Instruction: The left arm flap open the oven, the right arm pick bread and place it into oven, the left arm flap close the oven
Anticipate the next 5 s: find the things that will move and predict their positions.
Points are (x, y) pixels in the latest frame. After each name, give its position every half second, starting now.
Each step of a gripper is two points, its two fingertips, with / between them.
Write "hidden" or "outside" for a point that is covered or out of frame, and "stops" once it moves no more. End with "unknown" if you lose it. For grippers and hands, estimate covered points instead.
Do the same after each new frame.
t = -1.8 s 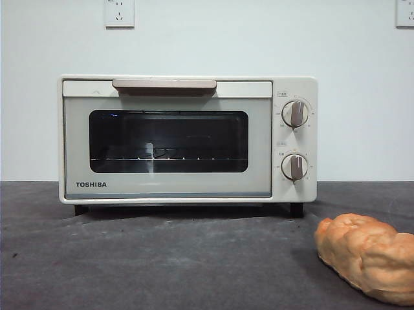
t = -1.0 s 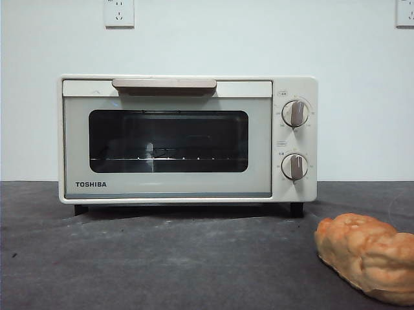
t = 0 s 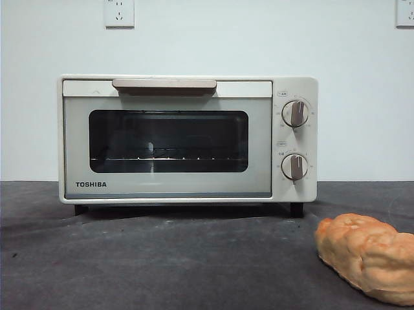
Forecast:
golden bread loaf: (370, 258) (370, 258) (370, 258) (370, 258) (370, 258) (363, 218) (355, 128) (353, 87) (355, 87) (354, 86) (352, 84)
oven door with glass window: (168, 139) (168, 139) (168, 139) (168, 139) (168, 139) (168, 139) (168, 139) (168, 139) (165, 141) (160, 177) (157, 222)
left gripper: outside outside outside outside outside outside (130, 55)/(134, 50) (146, 70)/(151, 66) (163, 93)/(169, 90) (146, 126)/(154, 122) (124, 144)/(132, 140)
right gripper: outside outside outside (353, 170)/(411, 190) (326, 251)/(390, 244) (326, 217)/(373, 211) (320, 127)/(362, 119) (318, 85)/(360, 77) (320, 85)/(361, 77) (318, 84)/(360, 76) (316, 82)/(357, 74)

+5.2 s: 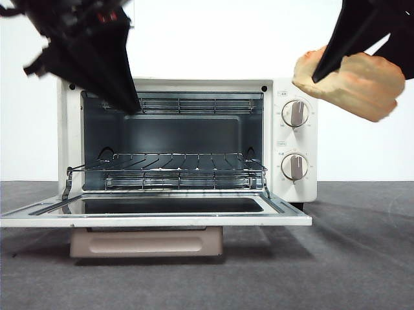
golden bread loaf: (350, 82) (272, 88) (203, 136) (197, 146) (195, 149) stops
left gripper: (132, 114)/(140, 109) (5, 61)/(13, 55) outside outside outside outside outside outside (3, 130)/(9, 123) (3, 158)/(9, 152) (11, 213)/(18, 207)
right gripper: (314, 81)/(355, 73) (246, 85)/(278, 85) (185, 129)/(212, 132) (182, 133)/(211, 142) (170, 128)/(216, 142) (166, 70)/(221, 93) (198, 24)/(255, 56) (227, 17)/(283, 54) (241, 21)/(297, 59) (245, 29)/(302, 65) (247, 32)/(303, 67)

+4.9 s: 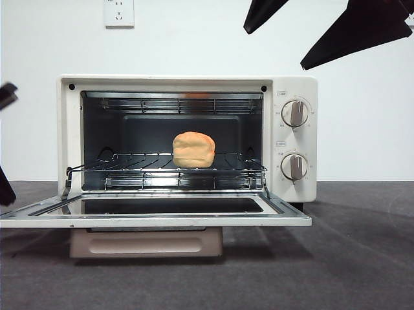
golden bread loaf: (194, 150) (194, 150) (195, 145) (195, 139) (196, 141) stops
oven door with glass window: (157, 218) (157, 218) (153, 198) (160, 154) (166, 139) stops
left gripper: (8, 205)/(15, 199) (24, 242)/(31, 235) (36, 225)/(42, 218) (54, 173)/(59, 167) (63, 139)/(66, 134) (54, 101)/(58, 96) outside outside outside outside outside
right gripper: (247, 32)/(303, 67) (248, 32)/(303, 68) (248, 32)/(304, 68) (248, 32)/(304, 68) (247, 32)/(304, 68) (245, 28)/(303, 65) (238, 15)/(294, 52) (223, 0)/(265, 30) stops

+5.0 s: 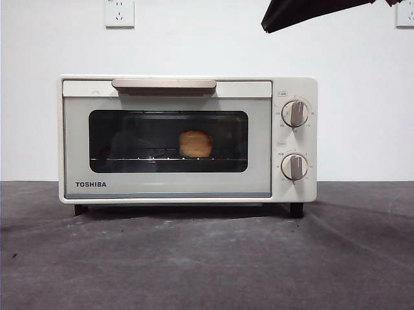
right gripper: (223, 0)/(265, 30) (223, 0)/(265, 30) (223, 0)/(265, 30) (223, 0)/(265, 30) (223, 0)/(265, 30) (263, 0)/(309, 7) outside outside outside outside outside

